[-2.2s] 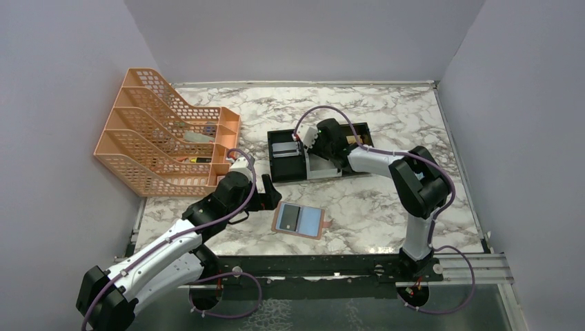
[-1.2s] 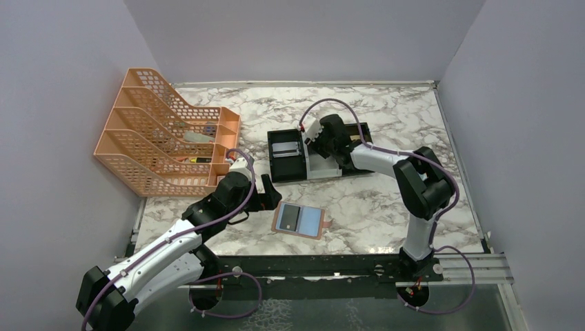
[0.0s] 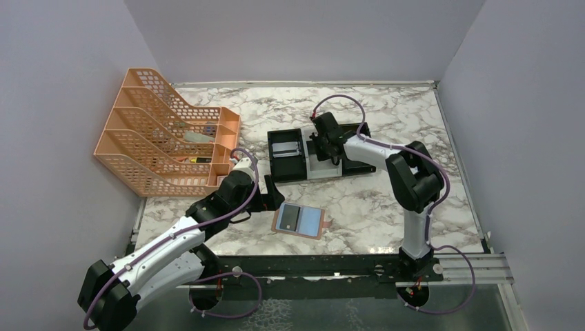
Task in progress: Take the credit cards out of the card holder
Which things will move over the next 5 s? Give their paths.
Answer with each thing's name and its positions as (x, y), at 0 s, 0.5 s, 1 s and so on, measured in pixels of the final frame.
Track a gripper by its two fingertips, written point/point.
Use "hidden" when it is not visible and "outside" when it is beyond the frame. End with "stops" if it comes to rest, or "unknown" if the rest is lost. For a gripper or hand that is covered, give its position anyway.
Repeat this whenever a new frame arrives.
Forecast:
robot's left gripper: (261, 198)/(284, 197) (261, 198)/(284, 197) (262, 198)/(285, 197) (271, 202)/(291, 202) (277, 203)/(292, 203) (275, 211)/(291, 211) (284, 215)/(295, 215) (285, 217)/(290, 218) stops
robot's right gripper: (319, 155)/(319, 155) (321, 151)/(321, 151) (321, 154)/(323, 153) (326, 167)/(333, 165) (298, 212)/(301, 210) (295, 219)/(298, 219) (296, 218)/(299, 218) (296, 218)/(299, 218) (297, 218)/(299, 218) (299, 214)/(301, 214) (301, 215)/(301, 215)

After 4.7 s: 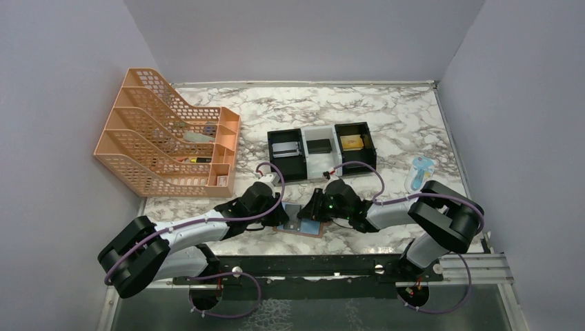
black credit card: (292, 218) (294, 218) (296, 219) (295, 221) (296, 223) (300, 225) stops
robot's right gripper: (299, 214)/(301, 214) (303, 215)/(303, 215) (304, 217)/(304, 217) (303, 221)/(303, 221) (305, 221)/(305, 221) stops

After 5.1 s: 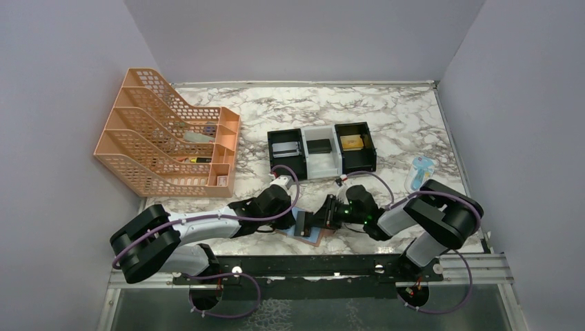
black credit card: (303, 224) (311, 219) (327, 192) (328, 162) (324, 154) (319, 150) stops
robot's left gripper: (294, 221)/(296, 222) (294, 221)/(295, 221) (289, 217)/(295, 218) (272, 204)/(293, 206) (260, 195)/(282, 196) stops
robot's right gripper: (307, 224)/(308, 224) (314, 221)/(314, 221) (330, 193)/(330, 193) (332, 163)/(332, 163) (323, 148)/(323, 148) (324, 140)/(324, 140) (321, 144)/(321, 144) (317, 144)/(318, 144) (315, 149)/(316, 145) (317, 142)/(318, 139) (317, 153)/(317, 153)

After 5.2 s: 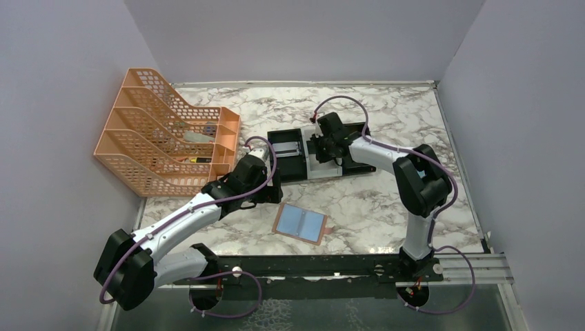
robot's left gripper: (259, 193)/(282, 193) (259, 193)/(282, 193) (260, 193)/(283, 194) (261, 194)/(283, 194) (270, 196)/(290, 197) (275, 207)/(293, 209) (279, 211)/(295, 214) (281, 216)/(295, 218) (283, 217)/(295, 218) (281, 214)/(294, 216) (286, 217)/(298, 218)
robot's right gripper: (317, 157)/(317, 157) (321, 155)/(321, 155) (322, 150)/(322, 150) (322, 147)/(322, 147) (323, 147)/(325, 147) (320, 198)/(326, 198) (317, 224)/(322, 224) stops

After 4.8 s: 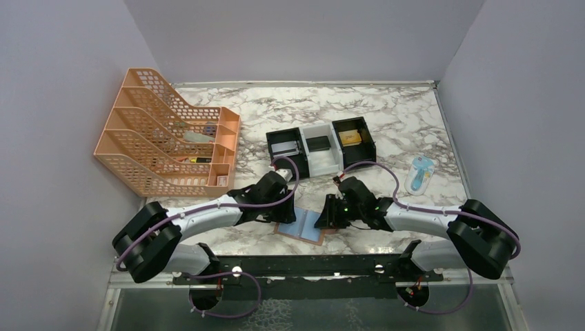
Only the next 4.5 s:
robot's left gripper: (285, 217)/(296, 219) (287, 216)/(298, 218) (287, 216)/(298, 218) (289, 216)/(297, 217) (295, 219)/(300, 220) (282, 216)/(295, 217) (290, 217)/(297, 218) (288, 214)/(297, 215) (263, 185)/(289, 185) (224, 155)/(252, 150)
robot's right gripper: (316, 225)/(320, 226) (319, 225)/(324, 225) (315, 224)/(319, 225) (310, 223)/(313, 223) (313, 221)/(315, 221) (318, 218)/(322, 218) (317, 218)/(320, 219) (318, 212)/(326, 212) (335, 158)/(355, 156) (363, 121)/(387, 122)

